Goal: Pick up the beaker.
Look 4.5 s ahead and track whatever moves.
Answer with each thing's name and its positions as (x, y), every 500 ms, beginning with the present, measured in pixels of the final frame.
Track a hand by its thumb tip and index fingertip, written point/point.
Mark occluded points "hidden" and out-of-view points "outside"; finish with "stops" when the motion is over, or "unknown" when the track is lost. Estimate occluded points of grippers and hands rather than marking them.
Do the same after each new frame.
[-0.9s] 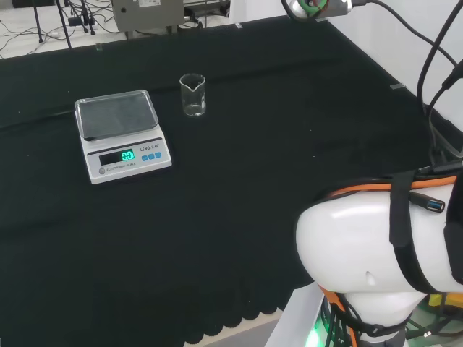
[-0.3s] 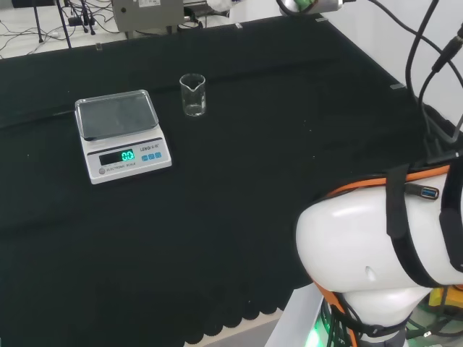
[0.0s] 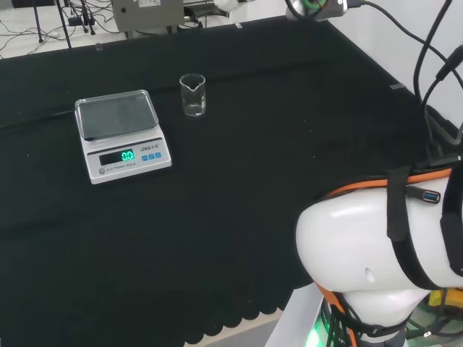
five-fingered robot hand: outside outside (216, 27)/(229, 0) (207, 34)/(217, 0) (193, 39)/(197, 1) (175, 56)/(174, 11) (173, 73)/(172, 32) (172, 88)/(170, 52) (179, 98)/(176, 70) (185, 107)/(181, 87)

